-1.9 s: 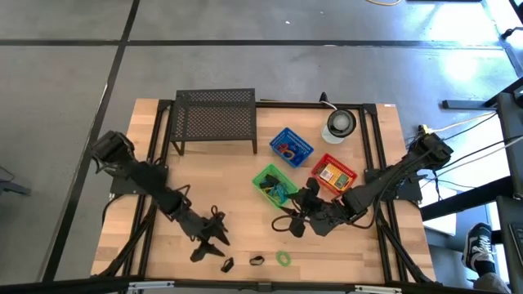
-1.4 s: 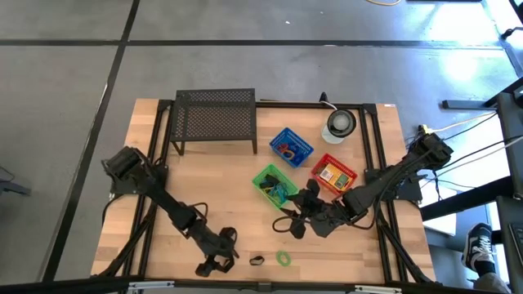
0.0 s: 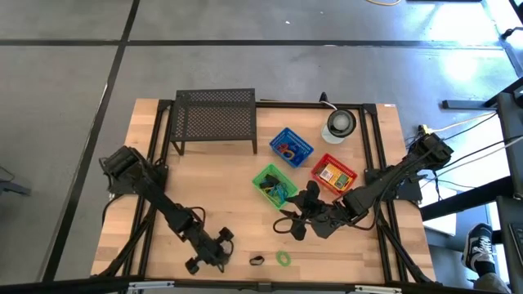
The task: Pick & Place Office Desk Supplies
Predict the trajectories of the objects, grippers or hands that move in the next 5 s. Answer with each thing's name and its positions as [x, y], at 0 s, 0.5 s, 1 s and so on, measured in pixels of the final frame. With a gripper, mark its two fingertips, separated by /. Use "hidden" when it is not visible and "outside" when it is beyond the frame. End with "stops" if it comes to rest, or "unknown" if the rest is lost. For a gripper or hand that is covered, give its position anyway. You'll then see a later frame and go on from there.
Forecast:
black strap loop: [224, 259] [243, 236] [251, 217] [259, 199] [261, 194] [262, 194] [263, 194] [264, 192] [265, 183] [270, 181] [271, 180]
robot's left gripper: [221, 263]/[221, 263] [243, 243]/[243, 244] [255, 223]/[255, 223] [264, 199]/[264, 199] [264, 195]/[264, 196] [267, 199]/[267, 200] [266, 198]/[266, 198] [266, 196]/[266, 201] [266, 192]/[266, 203] [263, 188]/[265, 200] [263, 188]/[264, 199]
robot's right gripper: [280, 210]/[285, 200] [280, 211]/[285, 200] [275, 207]/[280, 196] [268, 204]/[272, 193] [266, 198]/[269, 187] [264, 196]/[267, 185] [265, 194]/[266, 189] [266, 192]/[266, 192] [284, 177]/[284, 177] [277, 188]/[277, 188] [275, 191]/[278, 187]

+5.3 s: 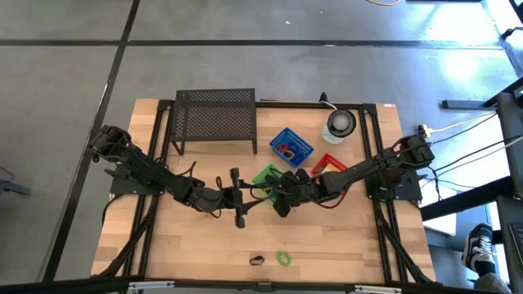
green ring: [283, 258] [283, 258] [283, 258] [283, 258] [283, 258] [283, 258] [285, 257] [286, 254] [280, 245] [271, 220] [272, 184]
robot's left gripper: [263, 188]/[264, 199] [262, 188]/[263, 199] [262, 188]/[263, 199] [262, 189]/[263, 199] [262, 189]/[263, 200] [262, 202]/[261, 212] [261, 204]/[260, 214] [261, 204]/[260, 214] [261, 200]/[260, 210] [257, 192]/[258, 201] [252, 184]/[255, 193]
robot's right gripper: [275, 195]/[279, 189] [274, 201]/[278, 193] [263, 204]/[265, 195] [266, 233]/[267, 223] [275, 250]/[275, 240] [279, 255]/[279, 244] [284, 256]/[283, 246] [285, 251]/[284, 245] [280, 245]/[280, 244] [270, 217]/[270, 216] [274, 184]/[275, 183]

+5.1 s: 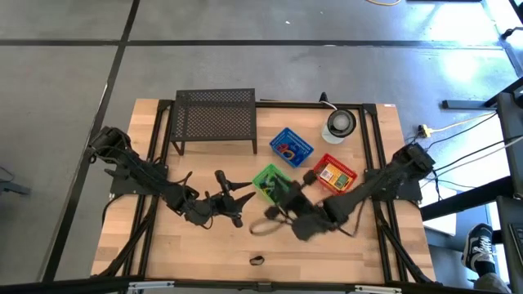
black strap loop: [257, 261] [257, 261] [257, 261] [257, 261] [257, 261] [257, 261] [257, 261] [255, 263] [246, 264] stops
green ring: [272, 176] hidden hidden hidden hidden [296, 145] stops
robot's left gripper: [252, 184]/[255, 192] [252, 186]/[254, 194] [252, 184]/[255, 192] [252, 183]/[255, 192] [259, 199]/[260, 208] [260, 228]/[256, 238] [256, 252]/[250, 264] [259, 252]/[252, 262] [254, 254]/[247, 264] [249, 262]/[247, 264] [247, 264]/[247, 264]
robot's right gripper: [273, 175]/[274, 173] [287, 150]/[288, 149] [296, 148]/[298, 147] [294, 151]/[300, 146] [291, 164]/[296, 158] [288, 192]/[292, 185] [290, 205]/[295, 198] [292, 211]/[297, 204] stops

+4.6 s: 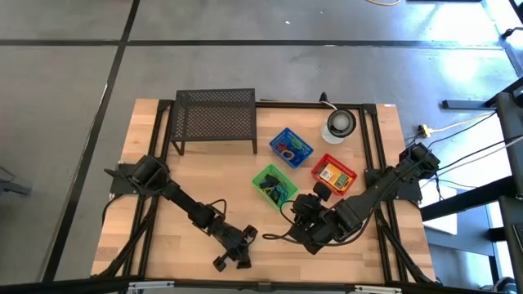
black strap loop: [244, 265] [247, 261] [250, 257] [254, 243] [258, 218] [264, 201] [269, 192] [270, 189] stops
robot's left gripper: [248, 263]/[247, 263] [248, 264]/[248, 264] [253, 258]/[253, 258] [255, 238]/[255, 238] [256, 216]/[256, 216] [267, 185]/[267, 185] [270, 178]/[270, 178] [270, 178]/[271, 180] [270, 176]/[272, 182] [270, 184]/[271, 190] [264, 184]/[265, 191]
robot's right gripper: [292, 209]/[296, 201] [292, 209]/[296, 202] [292, 210]/[297, 202] [293, 212]/[297, 205] [283, 221]/[287, 213] [277, 229]/[280, 219] [278, 227]/[280, 218] [276, 223]/[279, 214] [276, 223]/[278, 214] [278, 232]/[279, 222] [278, 232]/[279, 222]

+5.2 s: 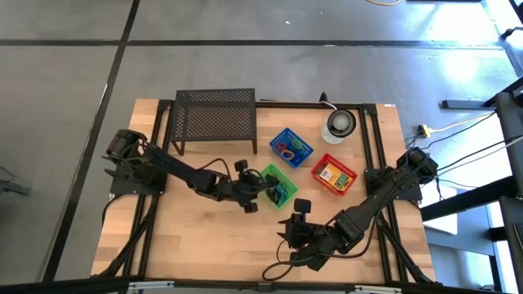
black strap loop: [272, 180] [272, 180] [272, 180] [272, 180] [270, 180] [270, 180] [270, 182] [263, 180] [240, 158] [213, 132] [196, 115]
black strap loop: [268, 185] [267, 185] [267, 185] [267, 185] [265, 184] [262, 180] [262, 182] [255, 179] [232, 158] [205, 132] [188, 115]
green plastic basket: [275, 185] [275, 185] [275, 185] [275, 185] [272, 185] [266, 186] [265, 189] [258, 186] [234, 164] [206, 138] [188, 121]
robot's left gripper: [263, 180]/[264, 187] [263, 188]/[264, 195] [276, 194]/[277, 205] [285, 199]/[285, 211] [280, 201]/[280, 210] [266, 204]/[266, 205] [262, 208]/[262, 208] [254, 205]/[254, 205] [233, 175]/[233, 175] [193, 142]/[193, 143] [183, 138]/[183, 139]
robot's right gripper: [278, 232]/[279, 222] [277, 232]/[278, 223] [284, 227]/[285, 218] [298, 209]/[301, 201] [300, 206]/[303, 198] [300, 206]/[303, 198] [300, 206]/[303, 198] [298, 213]/[301, 205] [297, 214]/[299, 206] [294, 208]/[297, 200] [293, 205]/[296, 197]

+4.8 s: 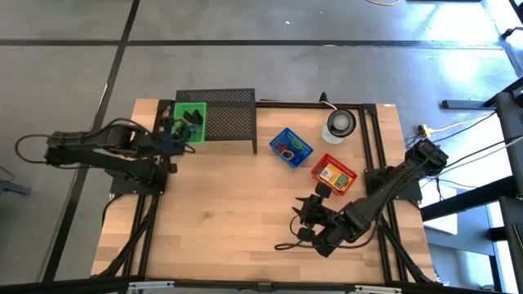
black strap loop: [189, 117] [186, 113] [183, 110] stops
green plastic basket: [189, 123] [187, 119] [185, 115] stops
robot's left gripper: [188, 142]/[188, 142] [182, 135]/[182, 136] [183, 129]/[183, 132] [182, 125]/[184, 130] [182, 119]/[184, 124] [203, 126]/[204, 132] [235, 157]/[234, 168] [245, 180]/[243, 191] [239, 196]/[236, 207] [235, 204]/[232, 216] [235, 205]/[232, 217]
robot's right gripper: [293, 206]/[296, 198] [292, 204]/[296, 197] [292, 204]/[296, 197] [293, 207]/[296, 199] [292, 207]/[296, 199] [286, 205]/[290, 197] [297, 191]/[302, 184] [303, 189]/[306, 182] [296, 176]/[301, 165] [285, 164]/[290, 154] [284, 164]/[290, 156]

